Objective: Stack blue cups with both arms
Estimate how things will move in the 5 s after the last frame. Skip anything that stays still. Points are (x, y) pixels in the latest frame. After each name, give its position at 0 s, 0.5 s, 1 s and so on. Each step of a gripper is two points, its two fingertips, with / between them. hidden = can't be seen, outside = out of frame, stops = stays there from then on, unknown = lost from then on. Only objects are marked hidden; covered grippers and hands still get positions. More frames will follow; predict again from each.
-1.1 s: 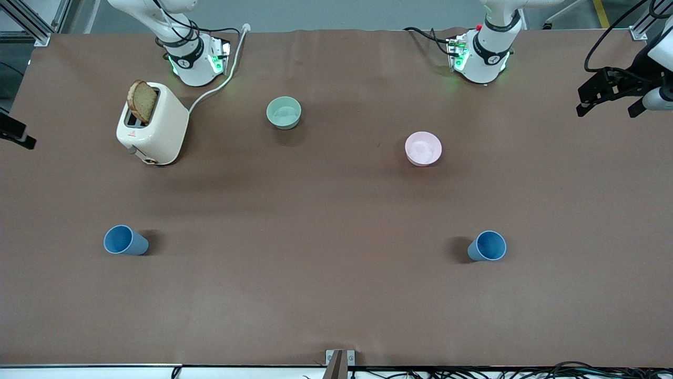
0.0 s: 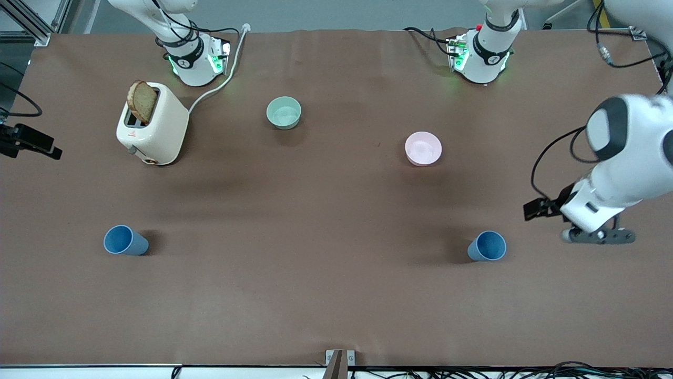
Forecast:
blue cup: (126, 241) (126, 241) (126, 241) (126, 241) (126, 241) (133, 242) (170, 220) (230, 203) (304, 188) (331, 187) (343, 179)
blue cup: (487, 246) (487, 246) (488, 247) (455, 235) (377, 206) (341, 189) (346, 189) stops
robot's left gripper: (528, 217)/(563, 218) (501, 246)/(528, 246) (500, 247)/(508, 247) (480, 246)/(482, 246) (382, 201)/(383, 201) (352, 190)/(355, 190) (365, 204)/(386, 198) (474, 189)/(515, 179) (548, 143)/(599, 139) (581, 132)/(630, 131) (578, 132)/(628, 132)
robot's right gripper: (19, 153)/(59, 155) (38, 201)/(75, 203) (69, 237)/(100, 237) (97, 240)/(123, 241) (109, 240)/(117, 240) (110, 241)/(112, 241) (137, 219)/(139, 219) (228, 195)/(229, 195) (294, 184)/(295, 184) (319, 187)/(320, 187) (330, 177)/(331, 177)

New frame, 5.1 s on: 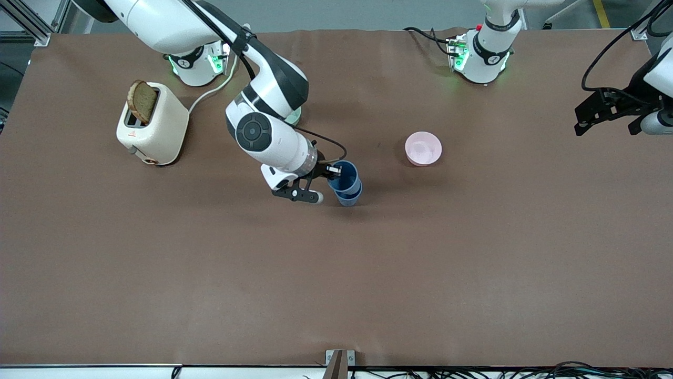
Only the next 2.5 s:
robot's right gripper: (331, 175)/(332, 176) (329, 174)/(330, 174) (323, 176)/(336, 179) (244, 193)/(275, 199) (104, 197)/(140, 201) (37, 143)/(78, 148)

